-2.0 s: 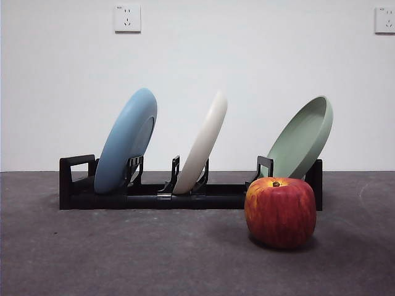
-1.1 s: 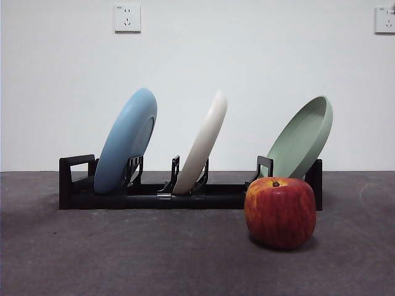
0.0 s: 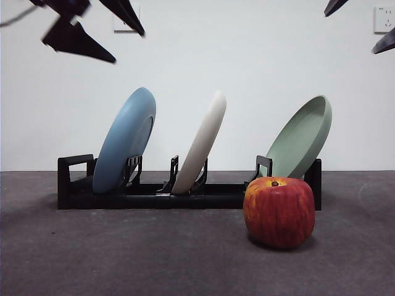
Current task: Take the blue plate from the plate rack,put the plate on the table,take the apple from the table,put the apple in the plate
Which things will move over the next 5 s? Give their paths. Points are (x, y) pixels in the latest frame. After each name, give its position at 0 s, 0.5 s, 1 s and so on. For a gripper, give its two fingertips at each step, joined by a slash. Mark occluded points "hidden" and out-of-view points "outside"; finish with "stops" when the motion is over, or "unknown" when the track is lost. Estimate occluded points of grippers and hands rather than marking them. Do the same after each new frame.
blue plate: (126, 141) (126, 141) (123, 99) (101, 41) (57, 69) (105, 188) (123, 237) (123, 241) stops
red apple: (280, 213) (280, 213) (280, 213) (280, 213) (280, 213) (280, 213) (280, 213) (280, 213) (250, 177) (180, 124) (138, 206)
left gripper: (115, 61)/(144, 35) (123, 113)/(159, 101) (133, 102)/(150, 107) outside (74, 43)/(77, 55) (159, 179)/(158, 193) (186, 101)/(242, 98) outside outside outside outside
right gripper: (325, 15)/(373, 52) (325, 15)/(373, 52) (325, 15)/(373, 52) (325, 15)/(373, 52) (325, 15)/(373, 51) (325, 14)/(373, 51) (309, 6)/(354, 49) (259, 107)/(318, 126) (213, 168)/(281, 173) (148, 115)/(212, 128) (101, 206)/(172, 201)

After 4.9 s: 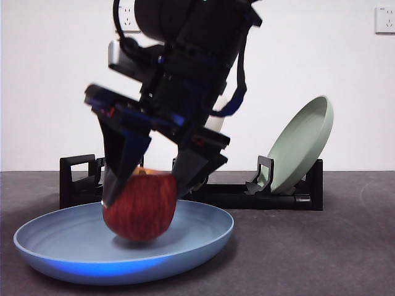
red apple: (139, 204) (132, 213) stops
right gripper: (104, 205)/(172, 199) (91, 203)/(172, 206) (132, 37)/(203, 65) outside (284, 0)/(327, 28) (284, 0)/(327, 28) (284, 0)/(327, 28) (284, 0)/(327, 28) (284, 0)/(327, 28) (285, 0)/(328, 27) outside

